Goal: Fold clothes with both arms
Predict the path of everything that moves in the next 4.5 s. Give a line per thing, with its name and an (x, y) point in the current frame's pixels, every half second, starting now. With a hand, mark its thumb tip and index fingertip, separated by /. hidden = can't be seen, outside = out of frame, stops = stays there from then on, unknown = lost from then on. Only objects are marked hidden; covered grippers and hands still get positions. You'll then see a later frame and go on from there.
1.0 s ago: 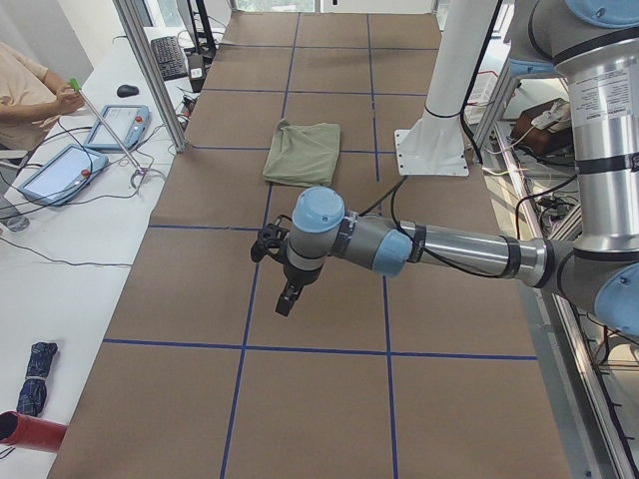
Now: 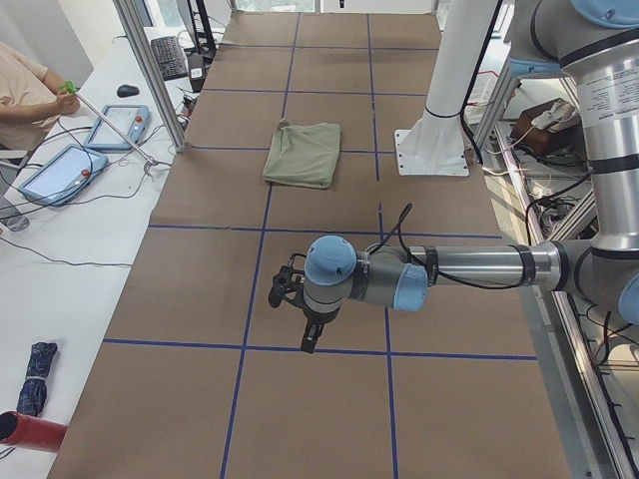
reacher grabber stick with green handle: (113, 129) (110, 126) (105, 125) (96, 124) (87, 123) (82, 123) stops
hand on the left: (73, 93)/(79, 103) (69, 90)/(77, 100) (62, 88)/(69, 96) (48, 83)/(47, 84) (35, 78)/(26, 73) (27, 76)/(13, 67) stops

